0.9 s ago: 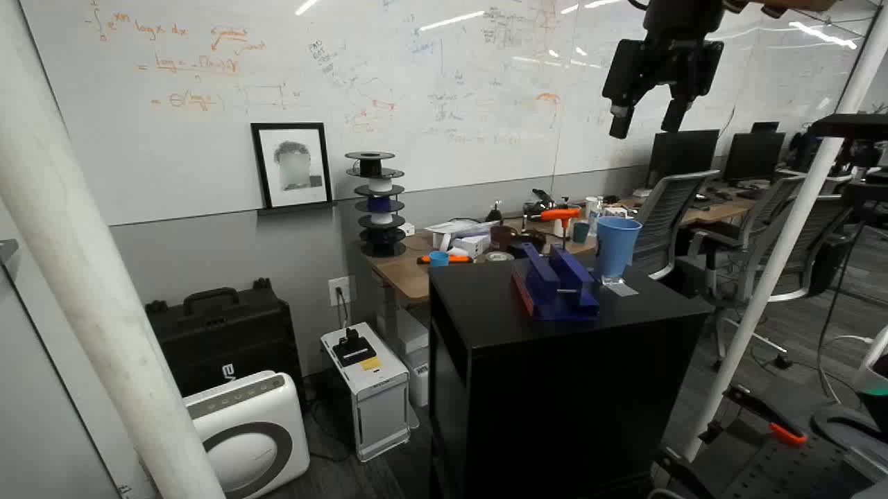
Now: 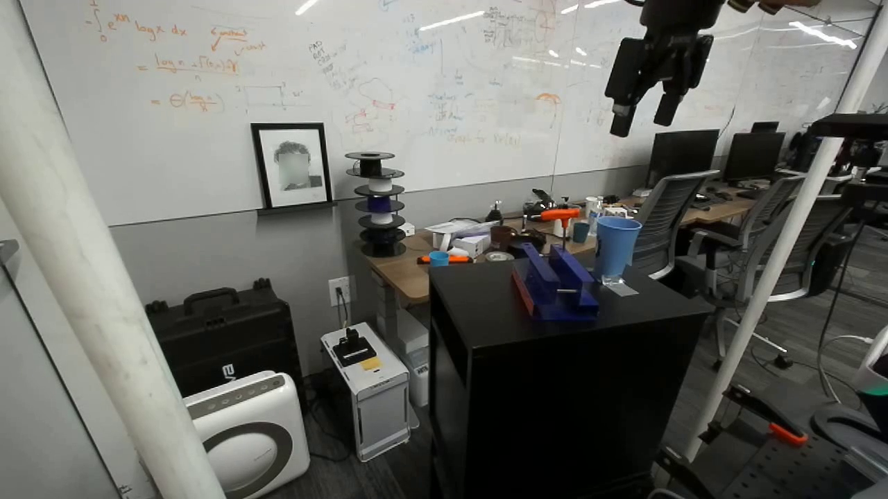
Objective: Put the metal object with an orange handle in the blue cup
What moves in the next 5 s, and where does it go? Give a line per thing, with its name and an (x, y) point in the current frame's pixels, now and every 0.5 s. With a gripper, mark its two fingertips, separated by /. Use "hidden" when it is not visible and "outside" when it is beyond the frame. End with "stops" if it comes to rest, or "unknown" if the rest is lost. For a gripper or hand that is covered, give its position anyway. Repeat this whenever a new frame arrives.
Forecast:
orange-handled metal T-wrench: (561, 240) (561, 240) (561, 240) (560, 240) (559, 236) (558, 233) (560, 194) (596, 165) (627, 182) (620, 220) (606, 241)
gripper: (659, 125)/(619, 136) (622, 144)/(607, 158) (602, 177)/(608, 190) (571, 195)/(586, 207) (562, 215)/(572, 221) (561, 221)/(565, 223) (559, 182)/(563, 185) (601, 133)/(605, 136) (639, 164)/(642, 167) (627, 198)/(629, 201) (611, 169)/(614, 179)

